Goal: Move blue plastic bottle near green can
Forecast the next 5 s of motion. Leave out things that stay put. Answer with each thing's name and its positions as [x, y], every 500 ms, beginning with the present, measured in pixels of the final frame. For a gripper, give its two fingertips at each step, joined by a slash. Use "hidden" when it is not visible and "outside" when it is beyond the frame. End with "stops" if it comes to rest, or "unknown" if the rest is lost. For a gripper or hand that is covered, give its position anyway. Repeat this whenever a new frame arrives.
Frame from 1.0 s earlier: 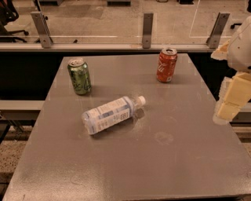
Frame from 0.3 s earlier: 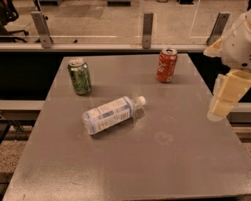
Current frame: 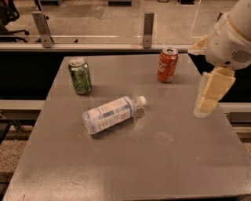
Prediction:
clear plastic bottle with blue label: [111, 115] [111, 115] [111, 115] [111, 115] [111, 115] [111, 117] [109, 109] [106, 97] [101, 90] [98, 88] [96, 92]
robot gripper with yellow fingers: [200, 114]/[190, 51] [172, 113]/[158, 54] [147, 116]/[132, 64] [138, 124]/[120, 77] [133, 130]/[114, 86] [127, 125]/[116, 98] [123, 115]/[115, 94] [119, 102]/[113, 82] [113, 95]/[107, 75] [110, 93]/[104, 74] [109, 101]/[100, 74]

